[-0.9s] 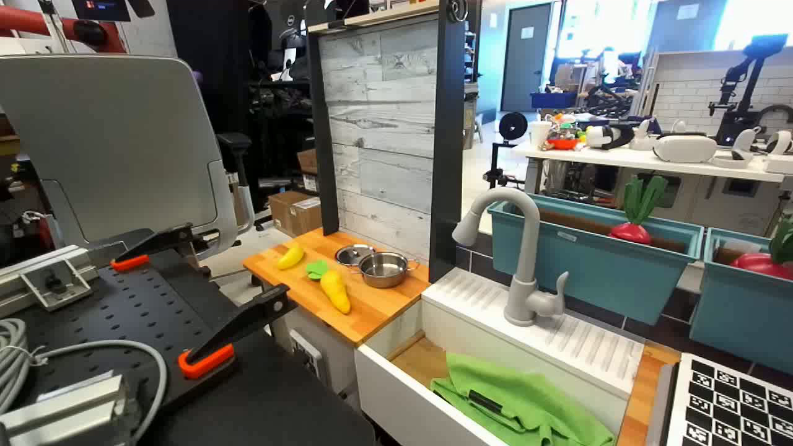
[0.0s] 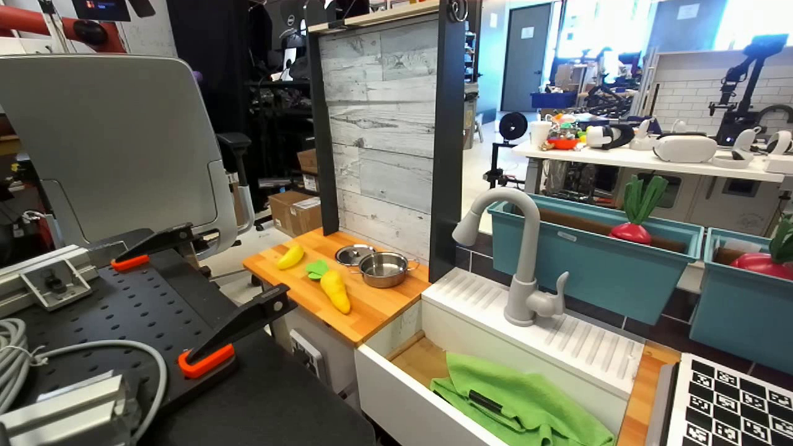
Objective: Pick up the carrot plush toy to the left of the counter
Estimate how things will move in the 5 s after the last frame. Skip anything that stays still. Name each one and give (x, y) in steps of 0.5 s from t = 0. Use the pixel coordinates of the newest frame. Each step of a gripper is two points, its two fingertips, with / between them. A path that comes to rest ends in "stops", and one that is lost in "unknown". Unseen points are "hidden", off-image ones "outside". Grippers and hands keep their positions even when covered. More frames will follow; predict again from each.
gripper: outside/(153, 13) outside/(160, 21) (242, 32)/(205, 53) (296, 97)/(249, 109) (320, 154)/(269, 159) (340, 199)/(290, 200) (356, 238)/(308, 237) (364, 266)/(317, 267) (358, 284)/(313, 287) (353, 292)/(324, 294) (348, 292)/(340, 292)

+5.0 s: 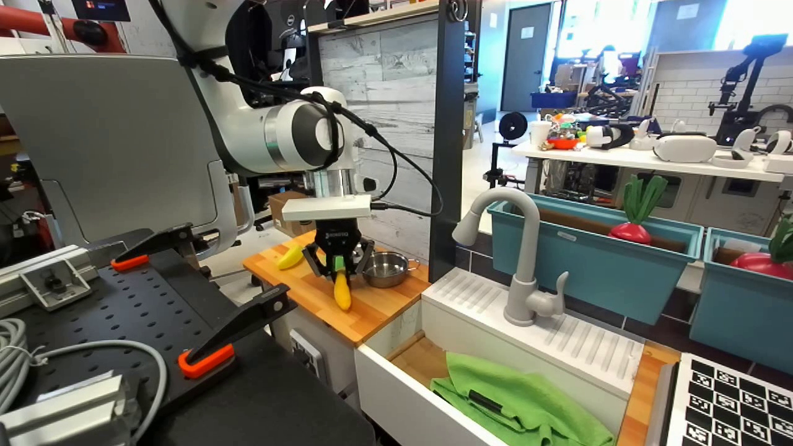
yellow-orange carrot plush with green leaves: (341, 285) (337, 281) (332, 250) (325, 227) (316, 224) (315, 227) (319, 237) (320, 244) stops
gripper: (348, 292)/(340, 292) (344, 289)/(338, 290) (341, 258)/(334, 259) (333, 233)/(327, 234) (320, 227)/(314, 228) (323, 234)/(318, 234) (328, 245)/(322, 246) (328, 252)/(323, 252) (334, 252)/(318, 254) (343, 245)/(309, 249) (341, 234)/(304, 240)

